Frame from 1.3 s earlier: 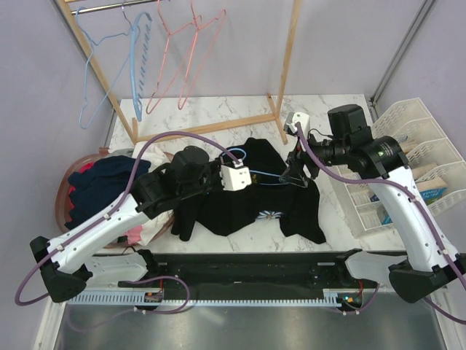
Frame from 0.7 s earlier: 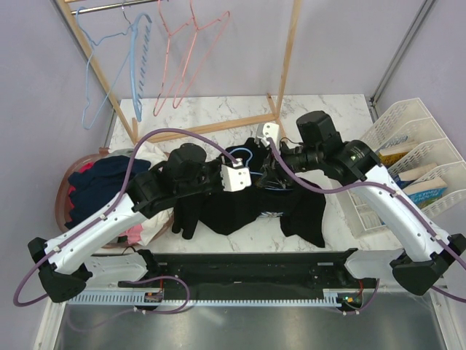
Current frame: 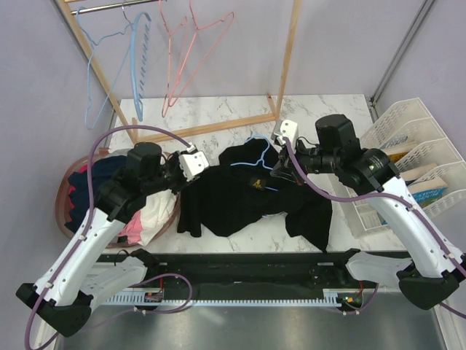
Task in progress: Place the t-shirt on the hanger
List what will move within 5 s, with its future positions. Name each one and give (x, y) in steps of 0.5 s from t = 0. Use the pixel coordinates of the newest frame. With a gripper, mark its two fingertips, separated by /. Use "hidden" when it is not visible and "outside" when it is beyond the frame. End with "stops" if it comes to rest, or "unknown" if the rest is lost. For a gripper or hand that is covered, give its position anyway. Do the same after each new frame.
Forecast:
black t-shirt with daisy print: (255, 194) (264, 174) (277, 157) (278, 181) (277, 185) (275, 188) (272, 188) (267, 164) (271, 123) (266, 105) (261, 90)
light blue wire hanger: (260, 168) (276, 136) (284, 115) (274, 145) (266, 151) (257, 155) (257, 153) (274, 115) (288, 56) (276, 37) (274, 23)
robot's left gripper: (194, 167)/(198, 175) (187, 138)/(203, 161) (204, 124)/(217, 151) (262, 130)/(264, 152) (258, 140)/(258, 140) (250, 148)/(250, 148) (250, 149)/(250, 149) (230, 103)/(244, 135) (195, 86)/(222, 117) (194, 108)/(218, 136) (195, 115)/(218, 143)
robot's right gripper: (271, 171)/(271, 171) (296, 119)/(296, 119) (293, 129)/(293, 129) (286, 153)/(286, 153) (275, 171)/(288, 150) (288, 182)/(300, 160) (294, 188)/(294, 187) (302, 148)/(302, 148) (308, 89)/(308, 89) (291, 73)/(291, 73) (289, 60)/(289, 60)

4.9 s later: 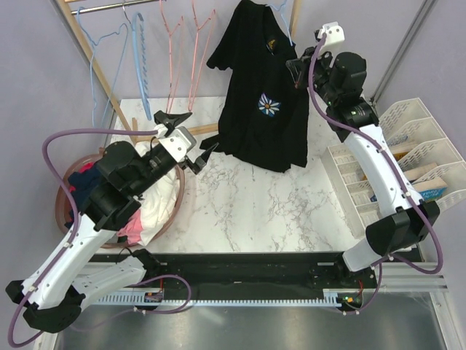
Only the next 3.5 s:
black t-shirt with daisy print: (262, 90) (258, 88) (258, 90) (267, 93) (269, 93) (271, 93) (271, 92) (268, 81)
robot's left gripper: (194, 114)/(218, 141) (196, 118)/(219, 145) (197, 120)/(219, 147) (193, 127)/(215, 152) (192, 137)/(215, 160) (191, 142)/(213, 164) (187, 143)/(210, 164) (186, 144)/(208, 163)
robot's right gripper: (291, 61)/(291, 61) (286, 59)/(286, 59) (283, 61)/(289, 60) (282, 80)/(309, 68) (266, 144)/(282, 124) (254, 166)/(264, 150) (251, 143)/(251, 143) (250, 97)/(267, 86)

